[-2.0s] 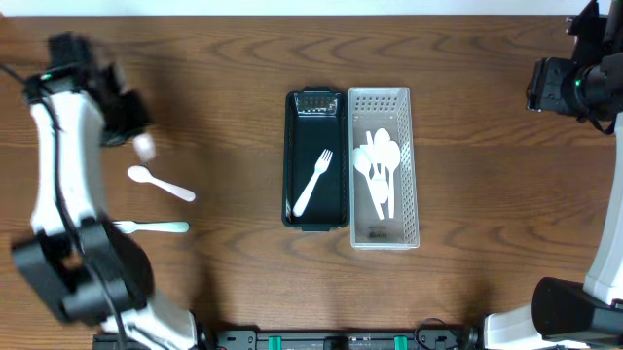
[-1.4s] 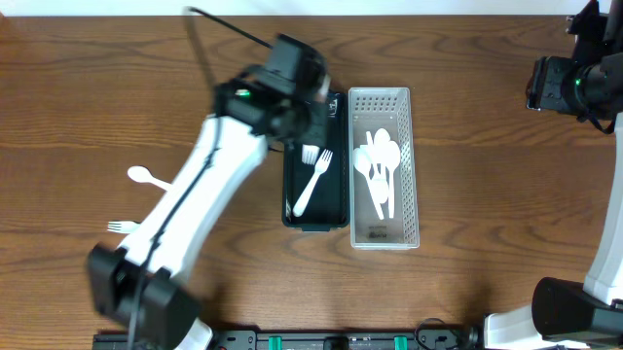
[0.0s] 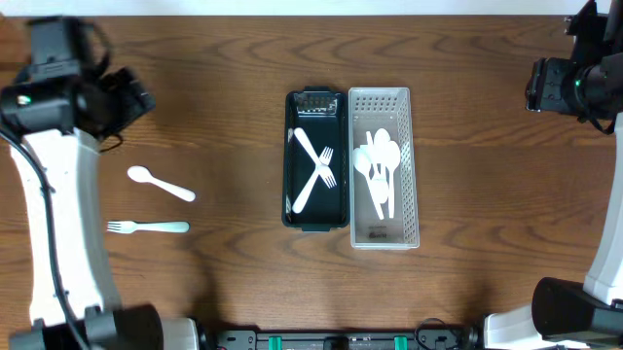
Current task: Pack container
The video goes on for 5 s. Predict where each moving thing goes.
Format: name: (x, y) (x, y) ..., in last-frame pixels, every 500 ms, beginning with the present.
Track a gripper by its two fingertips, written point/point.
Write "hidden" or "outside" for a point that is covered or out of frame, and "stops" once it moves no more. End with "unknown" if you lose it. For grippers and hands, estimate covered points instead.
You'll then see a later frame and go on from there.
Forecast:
white plastic spoon: (161, 183) (161, 183) (161, 183) (161, 183) (161, 183) (161, 183) (161, 183) (161, 192) (218, 192) (275, 192) (308, 191)
robot's left gripper: (89, 138)/(136, 104) (120, 194)/(148, 158) (131, 193)/(158, 159) (140, 189)/(167, 156) (131, 188)/(158, 156) (130, 187)/(153, 157) (137, 179)/(145, 169) (138, 183)/(146, 174) (193, 113)/(207, 105) (307, 147)/(321, 149) (308, 160)/(329, 165)

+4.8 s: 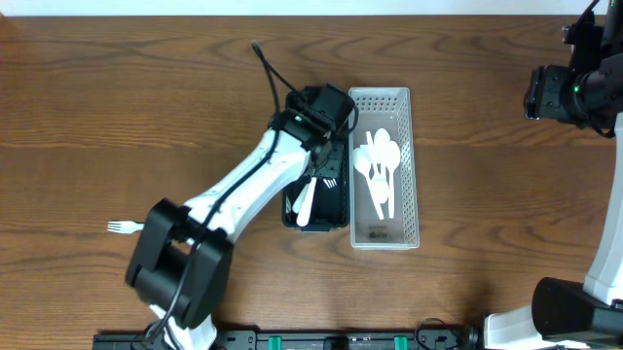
white plastic spoon: (310, 192) (306, 189) (302, 187) stops
mint green plastic fork: (148, 227) (148, 227) (148, 227) (148, 227) (148, 227) (148, 227) (148, 227) (148, 227) (148, 227) (148, 224) (147, 214)
robot's left gripper: (309, 162)/(326, 165) (301, 137)/(324, 144) (96, 173)/(125, 139) (112, 237)/(113, 195) (134, 244)/(135, 208) (133, 235)/(138, 200) (133, 234)/(139, 200) (142, 235)/(150, 200) (146, 234)/(154, 199) (143, 228)/(153, 197) (142, 216)/(147, 200)

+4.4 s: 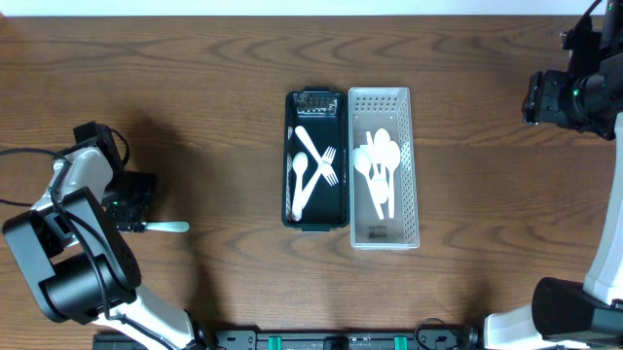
mint green plastic fork: (148, 227) (147, 216) (148, 210) (176, 186) (264, 158) (307, 170) (312, 177) stops
robot's left gripper: (144, 228)/(153, 197) (142, 218)/(150, 196) (143, 209)/(144, 205) (168, 191)/(170, 189) (282, 137)/(283, 137) (313, 163)/(318, 165) (296, 137)/(335, 151) (157, 40)/(214, 34) (107, 52)/(167, 46) (121, 116)/(182, 110) (142, 190)/(197, 184)
robot's right gripper: (527, 107)/(571, 114) (527, 108)/(571, 115) (527, 108)/(571, 115) (529, 98)/(573, 104) (531, 87)/(575, 93) (531, 89)/(575, 95) (531, 75)/(575, 82) outside outside (494, 97)/(558, 94) (484, 186)/(546, 189)

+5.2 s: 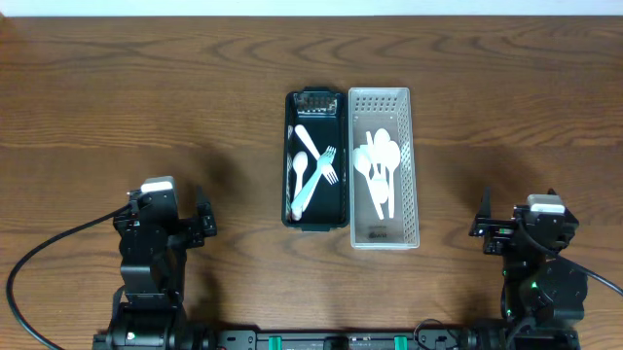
robot's left gripper: (143, 194)/(198, 188) (143, 194)/(198, 188) (143, 194)/(198, 188) (143, 194)/(198, 188) (143, 194)/(198, 188) (143, 194)/(198, 188) (143, 194)/(198, 188) (145, 215)/(201, 211) (166, 191)/(220, 194) (179, 195)/(230, 200) (180, 195)/(231, 200)
robot's right gripper: (486, 187)/(548, 191) (472, 218)/(528, 220) (462, 257)/(515, 257) (465, 211)/(524, 209) (452, 190)/(508, 187) (448, 194)/(502, 192) stops

